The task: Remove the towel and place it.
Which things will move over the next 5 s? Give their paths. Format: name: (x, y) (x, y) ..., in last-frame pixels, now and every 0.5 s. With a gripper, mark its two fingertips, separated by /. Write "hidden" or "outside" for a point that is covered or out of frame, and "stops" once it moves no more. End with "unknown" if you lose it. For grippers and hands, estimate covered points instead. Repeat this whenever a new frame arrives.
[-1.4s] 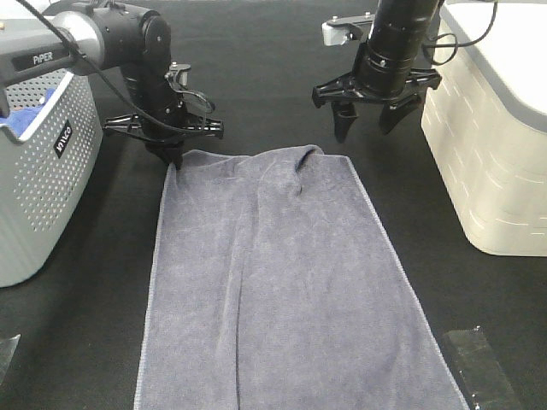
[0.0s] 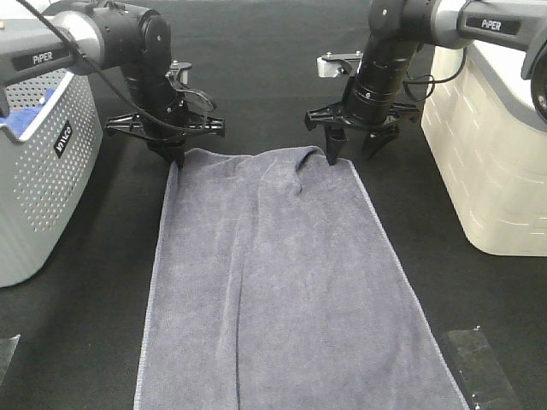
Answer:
gray towel: (281, 303) (283, 298) (285, 292) (287, 286) (290, 273) (292, 265) (293, 253) (293, 241) (292, 243) (291, 255) (291, 255)
left gripper: (175, 167)/(181, 167) (174, 155)/(180, 155) (172, 144)/(178, 144) (171, 132)/(177, 132) (179, 107)/(185, 107) (189, 85)/(195, 84) (190, 69)/(198, 65) (190, 54)/(201, 46) (195, 48)/(205, 30) (175, 55)/(198, 40) (141, 56)/(185, 60)
right gripper: (332, 164)/(367, 159) (339, 150)/(364, 146) (347, 135)/(362, 133) (354, 121)/(360, 119) (354, 93)/(359, 92) (351, 64)/(357, 63) (349, 53)/(355, 52) (347, 42)/(354, 41) (340, 38)/(373, 29) (337, 43)/(403, 25) (351, 36)/(415, 24)

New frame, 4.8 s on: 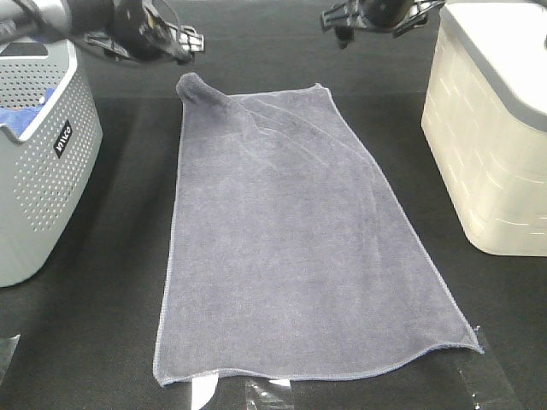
left gripper: (141, 56)/(185, 60) outside (62, 2)/(142, 21) (2, 104)/(92, 130) outside outside outside outside outside outside outside
right gripper: (344, 46)/(406, 31) (362, 20)/(429, 15) (409, 36)/(485, 36) (473, 118)/(545, 113) outside outside outside outside outside outside outside

